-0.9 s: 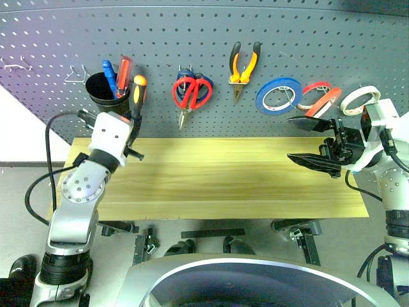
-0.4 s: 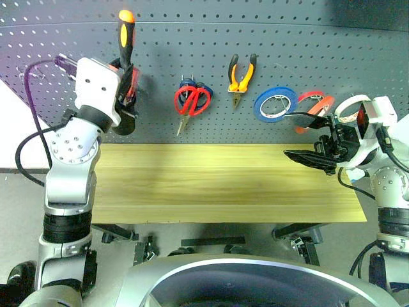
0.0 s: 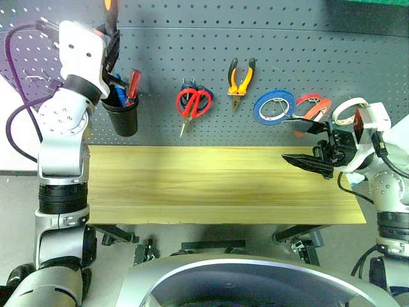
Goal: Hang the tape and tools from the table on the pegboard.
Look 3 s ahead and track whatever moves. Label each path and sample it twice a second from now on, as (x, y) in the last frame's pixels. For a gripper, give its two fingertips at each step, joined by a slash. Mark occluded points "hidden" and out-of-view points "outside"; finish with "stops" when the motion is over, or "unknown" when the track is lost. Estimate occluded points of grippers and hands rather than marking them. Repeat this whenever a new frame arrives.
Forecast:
orange and black screwdriver: (112, 28) (113, 56) (117, 76) (121, 95) (121, 95) (121, 99) (117, 108)
left gripper: (109, 29)/(118, 31) (111, 62)/(119, 64) (100, 73)/(123, 80) (89, 84)/(127, 95) (103, 53)/(144, 69) (173, 95)/(198, 112) (192, 147)/(207, 160)
right gripper: (281, 121)/(281, 155) (284, 122)/(284, 155) (285, 122)/(285, 155) (286, 122)/(286, 155) (287, 118)/(287, 152) (284, 119)/(284, 150) (277, 131)/(274, 161)

